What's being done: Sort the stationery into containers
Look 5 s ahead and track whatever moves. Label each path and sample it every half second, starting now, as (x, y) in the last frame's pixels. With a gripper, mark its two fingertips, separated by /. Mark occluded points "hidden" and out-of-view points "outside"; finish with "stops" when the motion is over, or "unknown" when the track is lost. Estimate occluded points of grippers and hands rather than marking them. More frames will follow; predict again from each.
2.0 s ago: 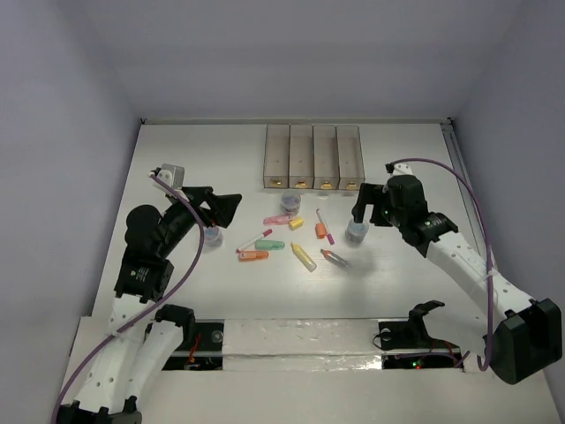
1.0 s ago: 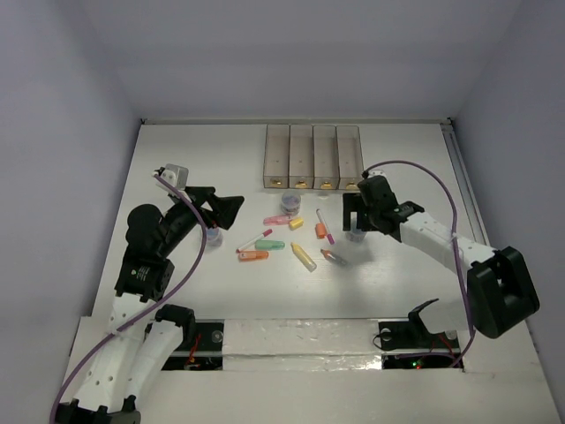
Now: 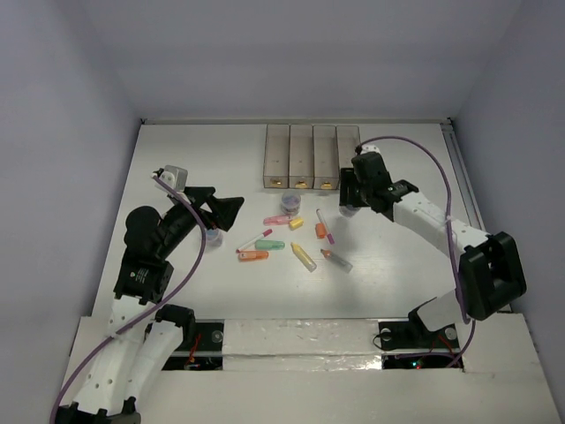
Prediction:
clear jar of blue clips: (350, 205) (319, 139) (327, 133) (327, 139) (326, 145) (326, 146) (326, 146) (326, 146) (326, 146) hidden hidden
clear jar of purple clips: (290, 203) (290, 203) (290, 203) (290, 203) (290, 203) (290, 203) (290, 203) (290, 203) (299, 189) (320, 155) (322, 153)
robot's right gripper: (343, 197)/(362, 197) (314, 130)/(333, 130) (324, 123)/(341, 123) (319, 134)/(336, 133) (313, 127)/(335, 126) (293, 175)/(294, 175) (290, 204)/(307, 201) (281, 202)/(300, 197) (281, 200)/(298, 194) (309, 143)/(328, 142) (313, 149)/(331, 147)

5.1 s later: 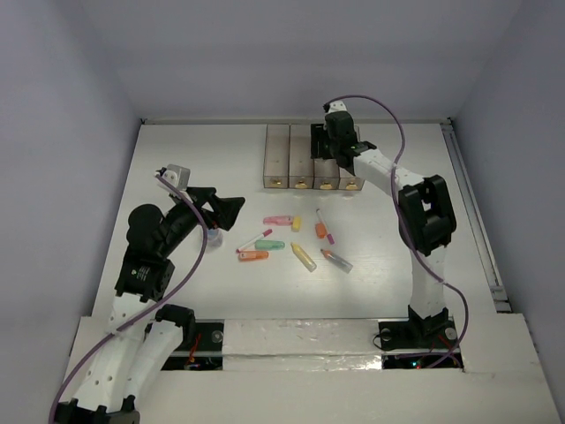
clear jar of pastel clips: (212, 237) (212, 237) (212, 237) (212, 237) (212, 237) (212, 237) (212, 237) (212, 237) (212, 237) hidden (301, 147)
robot's left gripper: (215, 188)/(243, 197) (215, 188)/(242, 196) (214, 188)/(241, 196) (213, 187)/(241, 196) (199, 185)/(229, 190) (178, 180)/(210, 182) (178, 181)/(210, 182) (181, 181)/(214, 184) (183, 181)/(215, 185) (184, 181)/(216, 185) (189, 183)/(221, 189)
robot's right gripper: (315, 148)/(332, 147) (321, 150)/(338, 149) (318, 154)/(337, 153) (314, 148)/(335, 147) (237, 201)/(255, 188) (211, 246)/(227, 227) (206, 246)/(222, 226) (206, 246)/(221, 227) (205, 244)/(220, 225) (209, 237)/(222, 222) (288, 139)/(306, 134)

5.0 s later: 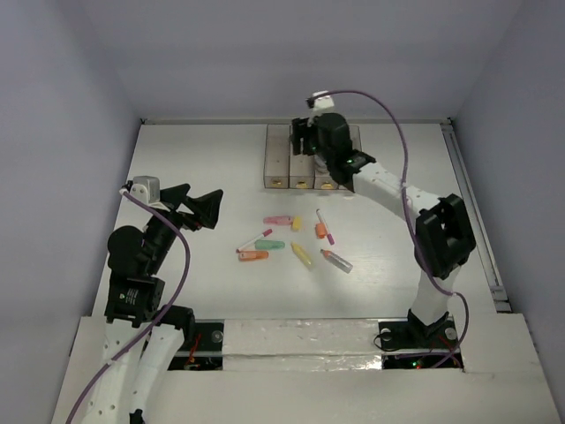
clear jar of pastel clips: (301, 147) (321, 160) (324, 169) stops
pink correction tape: (278, 220) (278, 220) (278, 220) (278, 220) (278, 220) (278, 220) (278, 220) (277, 221) (272, 202) (305, 170) (355, 138)
robot's right gripper: (288, 139)/(307, 134) (313, 153)/(331, 150) (320, 163)/(337, 161) (320, 166)/(337, 165) (316, 169)/(340, 166) (290, 189)/(298, 184) (278, 228)/(288, 214) (279, 226)/(285, 216) (275, 217)/(279, 212) (300, 156)/(306, 153) (349, 142)/(356, 141)

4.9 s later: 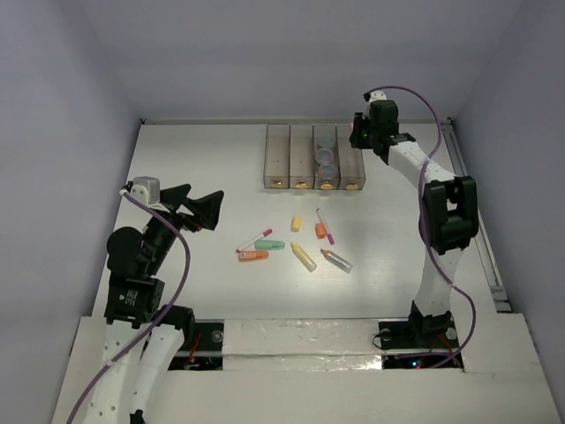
pink correction tape: (356, 135) (349, 159) stops
orange correction tape: (253, 256) (253, 256) (253, 256) (253, 256) (253, 257) (252, 257) (253, 254) (284, 180) (355, 149) (351, 164) (350, 170)
robot's right gripper: (350, 139)/(357, 139) (342, 147)/(360, 147) (285, 180)/(297, 168) (258, 244)/(263, 228) (246, 260)/(250, 245) (248, 261)/(252, 246) (247, 262)/(248, 255) (277, 179)/(283, 174) (350, 145)/(357, 144) (342, 154)/(360, 153) (272, 214)/(282, 200)

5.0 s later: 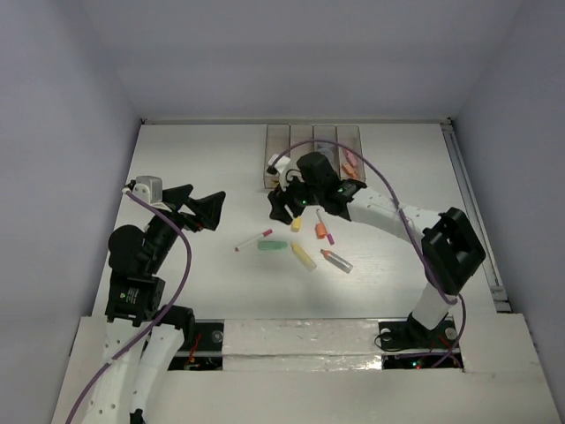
green correction tape: (272, 246) (272, 246) hidden hidden (347, 145) hidden (346, 175) hidden hidden (346, 175) (346, 175)
robot's left gripper: (193, 184)/(224, 191) (192, 185)/(223, 191) (192, 185)/(223, 191) (192, 185)/(223, 191) (192, 185)/(223, 191) (193, 184)/(224, 190) (193, 184)/(224, 190) (210, 187)/(236, 189) (216, 188)/(241, 192) (221, 193)/(244, 193) (206, 189)/(234, 190)
robot's right gripper: (272, 214)/(282, 200) (273, 254)/(281, 238) (267, 257)/(272, 245) (266, 244)/(269, 238) (338, 140)/(345, 138) (346, 157)/(352, 157) (339, 158)/(358, 158) (300, 181)/(306, 180) (307, 214)/(313, 212) (306, 242)/(313, 239) (258, 249)/(272, 240)

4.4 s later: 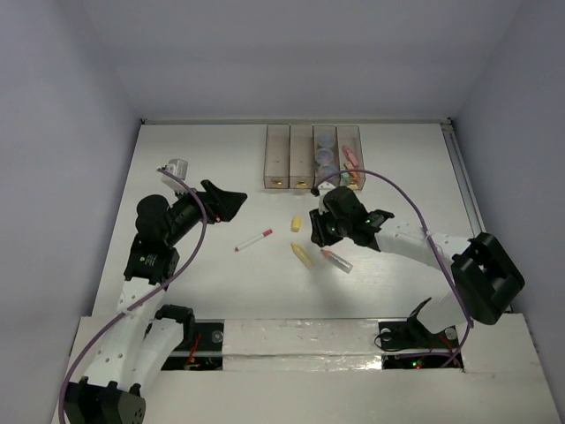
white marker with pink cap: (253, 240) (250, 238) (247, 237) (242, 235) (239, 232) (251, 225) (279, 166) (292, 158) (300, 166) (304, 170) (304, 170)
robot's left gripper: (223, 193)/(245, 194) (209, 190)/(236, 190) (206, 190)/(233, 191) (193, 188)/(223, 188) (173, 187)/(205, 183) (173, 189)/(205, 185) (180, 189)/(211, 187) (183, 189)/(215, 187) stops
robot's right gripper: (312, 238)/(318, 235) (265, 248)/(277, 240) (246, 239)/(260, 232) (236, 239)/(246, 231) (239, 234)/(241, 232) (252, 231)/(254, 230) (277, 161)/(280, 160) (297, 150)/(300, 150) (293, 151)/(309, 151) (326, 207)/(337, 205) (330, 227)/(337, 226)

